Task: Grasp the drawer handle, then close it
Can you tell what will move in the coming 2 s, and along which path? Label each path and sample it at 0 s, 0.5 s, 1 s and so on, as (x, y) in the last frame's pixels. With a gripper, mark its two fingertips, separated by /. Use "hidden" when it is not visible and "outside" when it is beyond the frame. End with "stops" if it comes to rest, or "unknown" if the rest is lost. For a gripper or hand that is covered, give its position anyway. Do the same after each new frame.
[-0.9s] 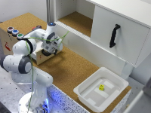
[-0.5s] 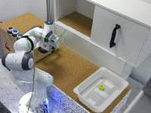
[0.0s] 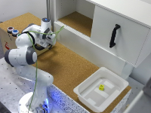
gripper: (48, 44)/(46, 43) (45, 42)/(43, 41) (48, 39)/(41, 36) (49, 36)/(41, 33) (46, 32)/(37, 31)

